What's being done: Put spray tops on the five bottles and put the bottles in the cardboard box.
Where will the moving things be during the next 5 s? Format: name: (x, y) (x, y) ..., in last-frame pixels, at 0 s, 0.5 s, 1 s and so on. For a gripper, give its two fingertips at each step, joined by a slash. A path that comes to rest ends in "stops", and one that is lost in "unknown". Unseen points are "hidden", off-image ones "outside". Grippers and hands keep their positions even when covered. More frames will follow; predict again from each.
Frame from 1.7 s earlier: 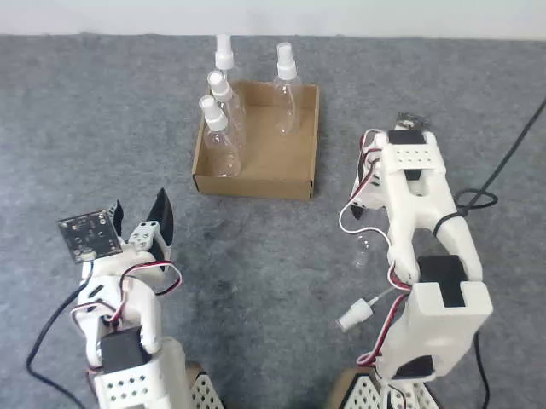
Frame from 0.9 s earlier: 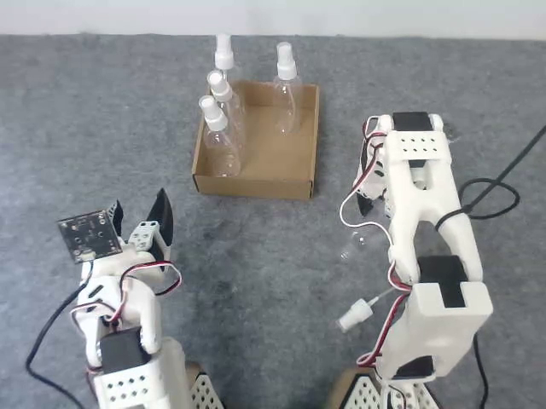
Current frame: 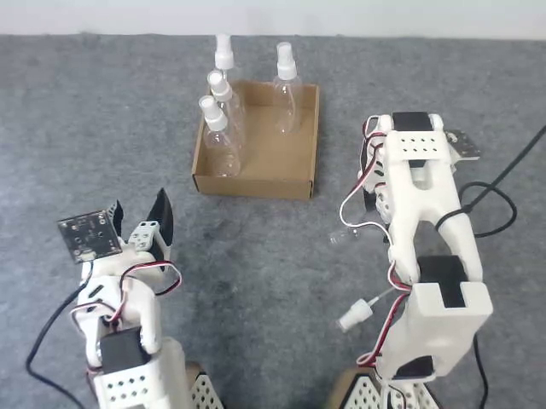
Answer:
clear plastic bottle: (371, 229) (371, 234) (366, 251) stops
right gripper: (370, 210)/(386, 242) (370, 217)/(387, 247) (363, 222)/(384, 249) (359, 207)/(386, 233) (361, 193)/(391, 219) (362, 188)/(398, 211) (361, 196)/(405, 212) (361, 208)/(409, 207) (363, 223)/(406, 200) (362, 239)/(395, 204) (359, 255)/(384, 215)

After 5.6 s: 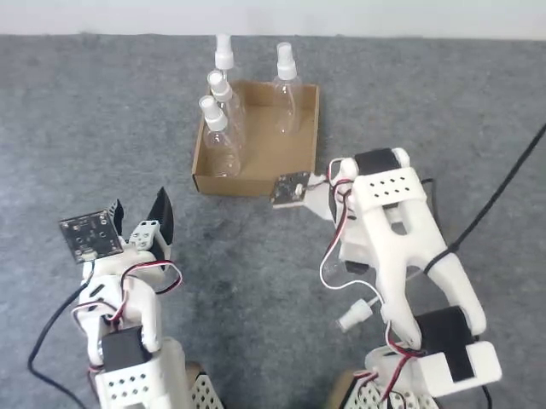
clear plastic bottle: (364, 255) hidden hidden hidden hidden hidden hidden hidden hidden hidden (367, 209)
right gripper: (356, 273)/(371, 228) (355, 278)/(363, 231) (354, 281)/(357, 234) (352, 273)/(362, 232) (352, 269)/(365, 232) (353, 265)/(363, 233) (353, 262)/(363, 232) (346, 250)/(365, 225) (340, 232)/(369, 208) (334, 218)/(369, 195) (338, 206)/(379, 188)

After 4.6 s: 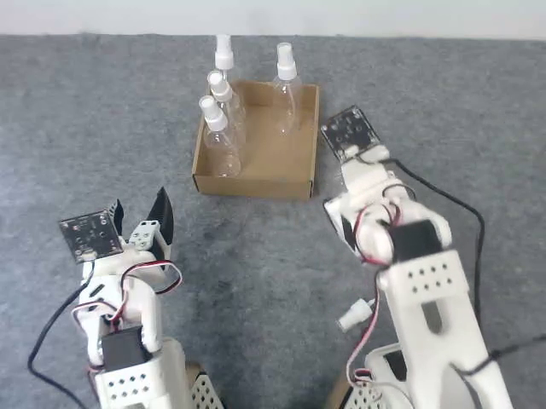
clear plastic bottle: hidden (367, 209) (380, 214) (397, 216) (407, 217) (423, 219) (459, 222) (467, 224) stops
left gripper: (119, 199)/(163, 187) (119, 199)/(163, 187) (119, 199)/(163, 187) (121, 199)/(165, 187) (154, 193)/(200, 190) (228, 217)/(273, 228) (282, 248)/(322, 285) (322, 281)/(348, 318) (335, 293)/(356, 331) (340, 298)/(354, 328) (339, 299)/(347, 319)
right gripper: (333, 215)/(369, 193) (340, 204)/(381, 187) (353, 200)/(395, 189) (370, 199)/(415, 190) (381, 197)/(425, 191) (397, 197)/(443, 194) (436, 193)/(481, 202) (447, 194)/(491, 205) stops

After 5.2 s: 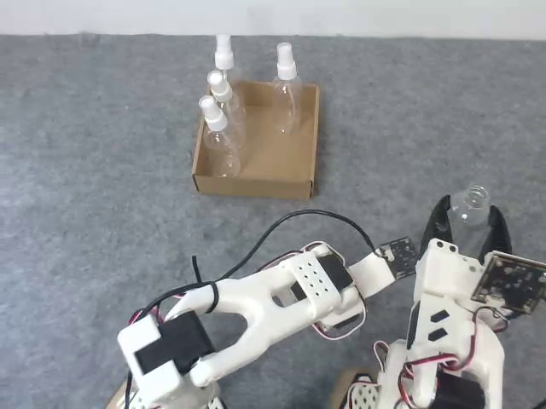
clear plastic bottle: (468, 224) (468, 224) (468, 224) (469, 223) (461, 220) (447, 218) stops
white spray top with tube: hidden hidden (354, 228) (320, 196) (257, 155) (182, 138) (125, 137) (143, 189) (163, 222) stops
left gripper: (338, 300)/(345, 316) (334, 293)/(342, 308) (322, 261)/(333, 276) (288, 220)/(303, 231) (238, 187)/(256, 193) (180, 173)/(199, 171) (133, 176)/(152, 168) (117, 193)/(151, 180) (105, 217)/(146, 199) (102, 223)/(145, 207) (100, 210)/(151, 192)
right gripper: (449, 194)/(492, 205) (448, 194)/(492, 205) (447, 194)/(491, 205) (448, 193)/(492, 204) (440, 192)/(484, 201) (424, 192)/(468, 197) stops

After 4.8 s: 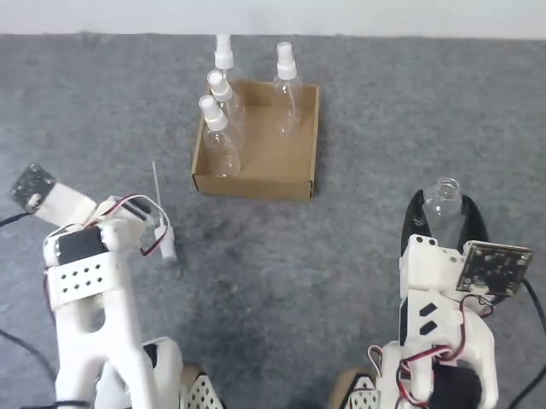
white spray top with tube: (163, 222) (163, 222) (163, 222) (163, 222) (162, 223) (153, 225) (135, 234) (115, 255) (103, 279) (102, 285) (102, 285)
left gripper: (104, 221)/(149, 206) (94, 200)/(153, 183) (93, 205)/(155, 202) (112, 205)/(163, 203) (133, 195)/(161, 195) (128, 197)/(147, 197) (106, 209)/(119, 206) (82, 237)/(93, 232) (62, 268)/(73, 262) (38, 263)/(84, 241) (24, 256)/(77, 237)

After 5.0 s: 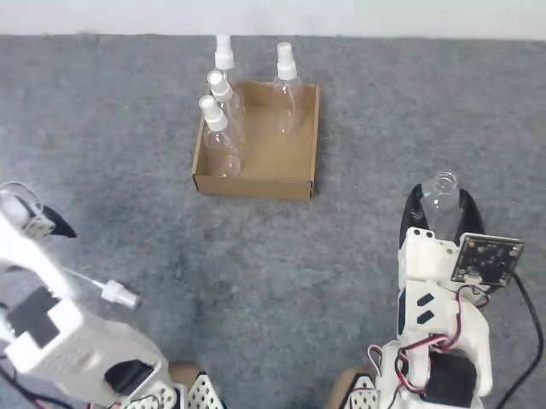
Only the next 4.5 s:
clear plastic bottle: (441, 210) (441, 210) (438, 210) (434, 210) (433, 210) (433, 210) (433, 210) (433, 210) (407, 210) (379, 216)
white spray top with tube: (102, 285) (102, 285) (102, 285) (102, 285) (102, 285) (102, 287) (101, 278) (96, 273) (78, 269) (77, 246)
left gripper: (24, 256)/(77, 237) (38, 249)/(90, 252) (77, 264)/(72, 277) (98, 258)/(90, 292) (122, 268)/(119, 304) (130, 279)/(126, 314) (130, 268)/(134, 288) (127, 256)/(131, 278) (113, 244)/(122, 262) (112, 223)/(123, 242)
right gripper: (420, 184)/(462, 189) (420, 184)/(462, 189) (416, 184)/(459, 188) (412, 185)/(454, 189) (411, 185)/(453, 189) (411, 185)/(453, 189) (411, 185)/(453, 189) (411, 185)/(453, 189) (382, 187)/(424, 186) (351, 198)/(391, 189)

